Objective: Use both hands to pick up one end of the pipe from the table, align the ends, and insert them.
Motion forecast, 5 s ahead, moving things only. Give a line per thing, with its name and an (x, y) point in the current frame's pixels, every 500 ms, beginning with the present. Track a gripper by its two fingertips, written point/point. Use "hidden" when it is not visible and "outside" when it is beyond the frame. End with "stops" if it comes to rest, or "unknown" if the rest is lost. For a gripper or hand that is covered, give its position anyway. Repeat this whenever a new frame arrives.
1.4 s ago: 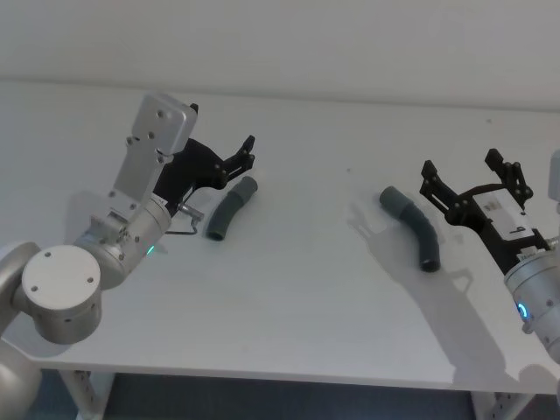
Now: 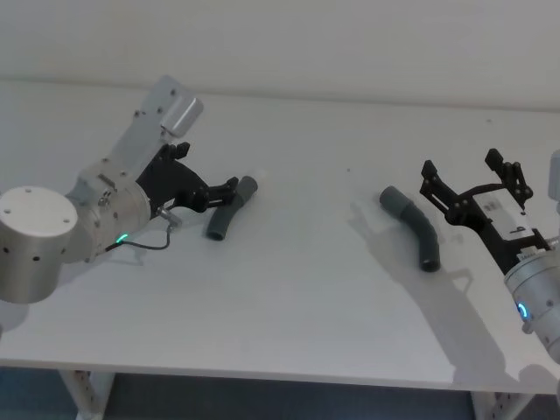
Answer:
gray hose with white connector: (235, 203) (235, 203) (235, 203) (235, 203) (235, 203) (230, 199) (226, 197) stops
robot's left gripper: (189, 147)/(234, 183) (196, 160)/(240, 194) (202, 168)/(245, 201) (204, 170)/(246, 202) (207, 173)/(249, 203) (217, 178)/(245, 199) (222, 184)/(237, 195) stops
robot's right gripper: (428, 163)/(489, 151) (428, 163)/(489, 151) (428, 163)/(489, 151) (428, 163)/(489, 151) (428, 163)/(489, 151) (428, 163)/(489, 151) (428, 164)/(489, 151) (418, 181)/(476, 162) (413, 200)/(468, 180) (408, 211)/(462, 192) (398, 221)/(450, 200)

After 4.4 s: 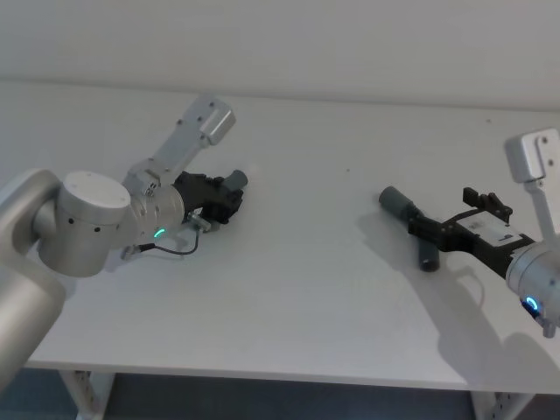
gray hose with white connector: (225, 196) (225, 196) (225, 196) (225, 196) (225, 196) (225, 196) (225, 196) (225, 196) (229, 189) (238, 171) (246, 163)
gray hose with wide socket: (416, 225) (416, 225) (416, 225) (416, 225) (416, 225) (416, 225) (413, 225) (407, 224) (397, 214) (381, 190) (372, 184)
robot's left gripper: (223, 184)/(238, 195) (223, 184)/(238, 195) (223, 184)/(238, 195) (223, 184)/(238, 195) (223, 184)/(238, 195) (223, 184)/(238, 195) (223, 184)/(238, 195) (223, 184)/(238, 195) (224, 182)/(238, 193) (233, 156)/(246, 169) (250, 151)/(262, 168)
robot's right gripper: (409, 209)/(463, 190) (400, 219)/(452, 199) (392, 225)/(442, 205) (386, 227)/(436, 208) (385, 230)/(435, 212) (385, 233)/(434, 215) (393, 230)/(424, 219) (402, 228)/(416, 223) (394, 220)/(408, 215) (377, 185)/(391, 178) (370, 190)/(382, 179)

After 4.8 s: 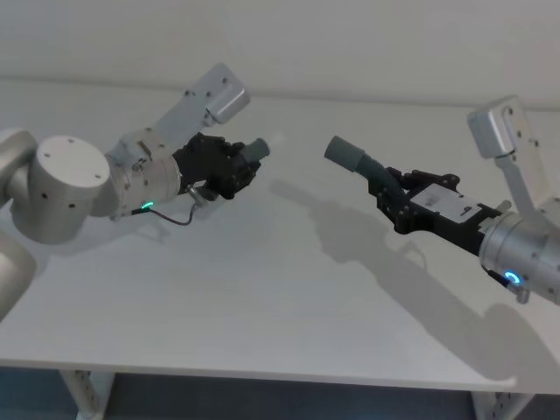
gray hose with white connector: (243, 161) (250, 167) (255, 179) (270, 191) (283, 197) (289, 200) (281, 191) (274, 182) (273, 181) (275, 183) (279, 184)
gray hose with wide socket: (372, 175) (372, 198) (385, 207) (392, 208) (396, 213) (399, 212) (402, 210) (404, 209) (404, 209) (402, 207) (400, 205)
robot's left gripper: (243, 150)/(255, 165) (254, 157)/(263, 175) (258, 169)/(264, 189) (274, 181)/(278, 203) (286, 187)/(289, 209) (292, 192)/(295, 214) (286, 185)/(289, 207) (276, 173)/(281, 194) (275, 172)/(280, 192) (278, 175)/(283, 196) (281, 176)/(286, 197)
robot's right gripper: (372, 182)/(385, 173) (372, 206)/(382, 194) (385, 215)/(393, 201) (393, 217)/(400, 203) (398, 223)/(405, 209) (400, 221)/(407, 207) (403, 217)/(410, 204) (405, 218)/(412, 205) (405, 219)/(412, 206) (404, 215)/(411, 202) (401, 214)/(408, 201)

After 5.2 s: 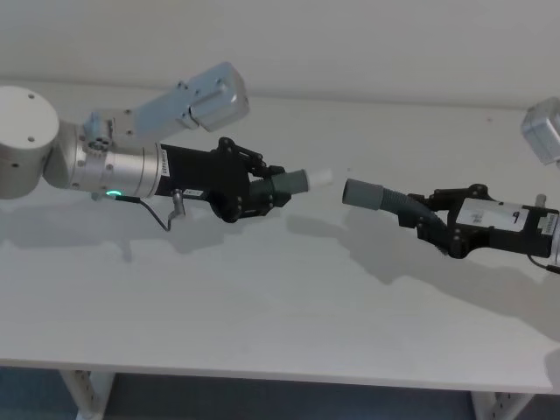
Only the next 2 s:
gray hose with wide socket: (398, 205) (394, 202) (391, 198) (387, 195) (384, 192)
robot's right gripper: (400, 214)/(407, 201) (395, 211)/(402, 199) (392, 208)/(399, 195) (389, 203)/(396, 191) (385, 200)/(392, 189)

